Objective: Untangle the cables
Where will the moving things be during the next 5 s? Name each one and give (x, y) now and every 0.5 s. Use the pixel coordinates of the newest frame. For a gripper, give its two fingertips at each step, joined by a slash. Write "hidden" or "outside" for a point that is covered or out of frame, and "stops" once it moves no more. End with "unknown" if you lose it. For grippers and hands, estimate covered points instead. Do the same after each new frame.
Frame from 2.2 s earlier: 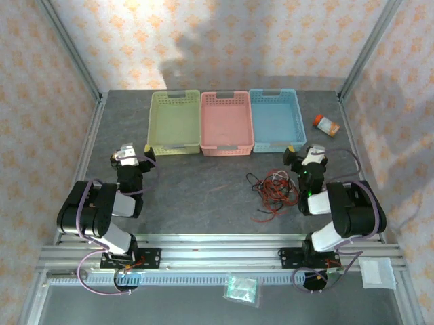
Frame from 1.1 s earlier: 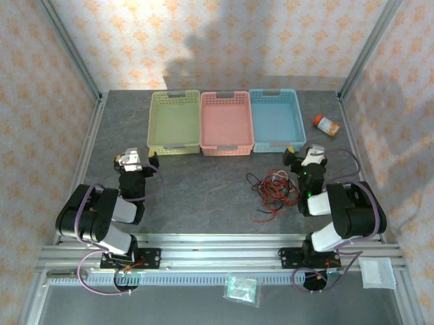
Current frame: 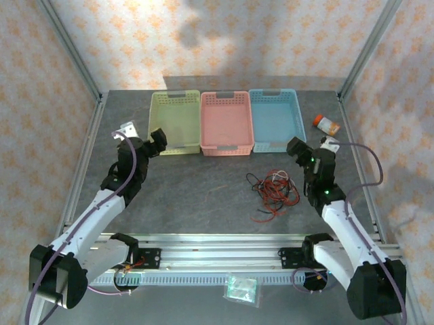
red cable: (277, 189) (277, 189) (277, 189) (277, 189) (241, 187) (225, 186) (223, 185) (221, 185) (221, 185) (220, 182) (218, 175)
red cable: (280, 191) (280, 191) (280, 191) (280, 191) (244, 190) (228, 190) (226, 189) stops
tangle of black, red and white cables: (273, 194) (273, 194) (273, 194) (273, 194) (237, 192) (221, 190) (219, 189) stops
robot's left gripper: (133, 139)/(157, 130) (175, 151)/(198, 147) (216, 168)/(237, 167) (212, 164)/(233, 163) (191, 161)/(212, 157) (183, 168)/(204, 163) (194, 181)/(212, 178) (199, 179)/(211, 178) (205, 179)/(208, 179) (208, 172)/(208, 172) (215, 165)/(215, 165)
robot's right gripper: (297, 140)/(317, 152) (286, 158)/(306, 171) (279, 172)/(298, 185) (271, 179)/(286, 188) (239, 188)/(249, 193) (216, 182)/(231, 186) (237, 174)/(251, 179) (235, 169)/(249, 173) (238, 159)/(252, 163) (245, 153)/(265, 157) (242, 161)/(262, 159)

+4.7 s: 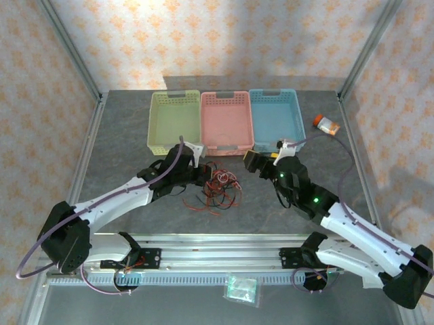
red cable: (219, 179) (218, 173) (218, 170) (218, 165) (220, 152) (215, 131) (209, 114) (197, 111) (185, 108) (181, 107) (180, 113)
robot's left gripper: (211, 171)/(211, 171) (216, 161)/(216, 161) (218, 159)/(218, 159) (221, 149)/(221, 149) (219, 131)/(219, 131) (213, 108)/(213, 108) (198, 91)/(198, 91) (188, 89)/(188, 89) (180, 86)/(180, 86) (176, 83)/(176, 83) (176, 94)/(176, 94)
robot's right gripper: (250, 152)/(271, 154) (233, 166)/(252, 163) (221, 167)/(238, 165) (214, 167)/(230, 167) (217, 167)/(233, 168) (222, 173)/(238, 175) (226, 175)/(242, 177) (231, 157)/(249, 157) (235, 158)/(253, 157) (236, 158)/(254, 157) (231, 152)/(249, 148)

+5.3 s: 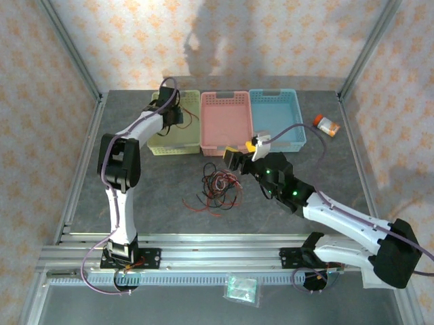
red cable: (224, 189) (224, 189) (224, 189) (224, 189) (224, 189) (224, 189) (224, 188) (224, 184) (224, 182) (226, 176) (231, 157)
robot's left gripper: (171, 116)/(174, 116) (153, 120)/(172, 117) (182, 162)/(198, 163) (184, 187)/(205, 188) (196, 194)/(216, 198) (199, 188)/(220, 193) (206, 184)/(227, 188) (204, 185)/(225, 187) stops
robot's right gripper: (228, 148)/(246, 143) (232, 149)/(252, 149) (236, 177)/(249, 177) (237, 192)/(247, 192) (236, 196)/(245, 196) (238, 194)/(242, 194) (238, 191)/(238, 191) (237, 185)/(237, 185) (237, 176)/(237, 176) (240, 168)/(240, 168) (245, 146)/(245, 146)

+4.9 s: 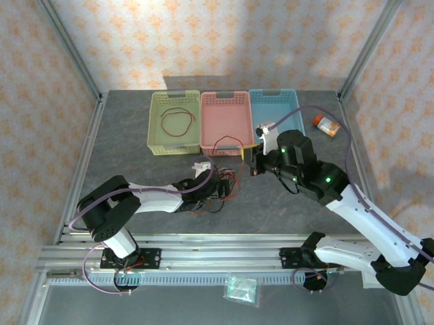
red cable: (230, 160) (234, 143) (240, 129) (253, 115) (252, 121) (235, 125) (231, 129) (230, 129) (218, 126) (197, 121) (176, 116)
robot's left gripper: (202, 185)/(224, 184) (201, 186)/(223, 185) (200, 186)/(223, 185) (201, 180)/(223, 180) (193, 159)/(217, 161) (208, 122)/(229, 132) (225, 131)/(239, 143) (237, 135)/(237, 136) (231, 131)/(231, 131) (193, 107)/(194, 107) (179, 103)/(179, 103)
robot's right gripper: (243, 149)/(243, 149) (250, 135)/(250, 135) (261, 118)/(261, 118) (276, 109)/(276, 109) (274, 114)/(274, 114) (251, 115)/(251, 115) (245, 118)/(245, 118) (243, 118)/(243, 118) (246, 119)/(258, 123) (251, 128)/(264, 130) (253, 129)/(265, 131)

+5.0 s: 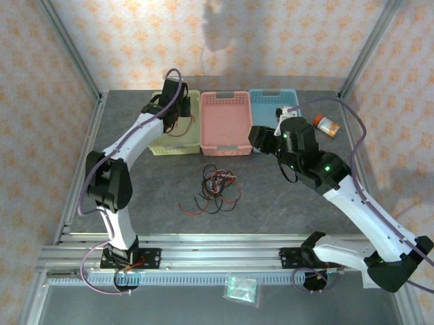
red cable: (176, 116) (176, 121) (176, 124) stops
robot's left gripper: (179, 103)/(179, 103) (177, 104)/(177, 104) (175, 112)/(182, 111) (167, 110)/(182, 106) (180, 157)/(195, 157) (196, 184)/(208, 185) (199, 184)/(210, 185) (197, 184)/(209, 185) (199, 183)/(210, 184) (200, 186)/(210, 187) (206, 190)/(215, 191)
robot's right gripper: (253, 129)/(265, 131) (259, 133)/(270, 136) (243, 140)/(254, 141) (241, 148)/(252, 151) (230, 171)/(240, 173) (224, 179)/(232, 182) (220, 176)/(227, 178) (221, 176)/(225, 177) (220, 175)/(224, 176) (221, 177)/(223, 177) (225, 180)/(226, 180)

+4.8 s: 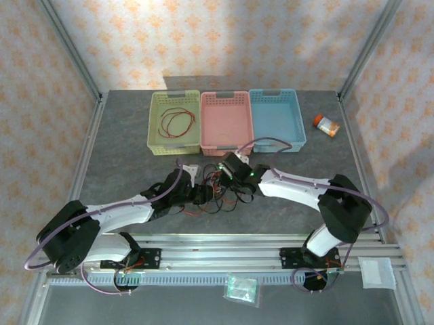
robot's left gripper: (203, 190)/(213, 191) (210, 189)/(219, 192) (212, 191)/(221, 194) (216, 186)/(224, 191) (218, 188)/(219, 189) (215, 184)/(219, 186) (214, 189)/(220, 192) (216, 188)/(218, 189) (215, 176)/(215, 176) (215, 153)/(215, 153) (215, 143)/(216, 143)
robot's right gripper: (225, 180)/(226, 180) (226, 179)/(227, 179) (228, 178)/(229, 179) (229, 178)/(229, 178) (229, 178)/(230, 178) (230, 177)/(230, 178) (230, 178)/(230, 178) (230, 177)/(230, 178) (230, 178)/(230, 178) (230, 177)/(230, 177) (237, 165)/(253, 168)

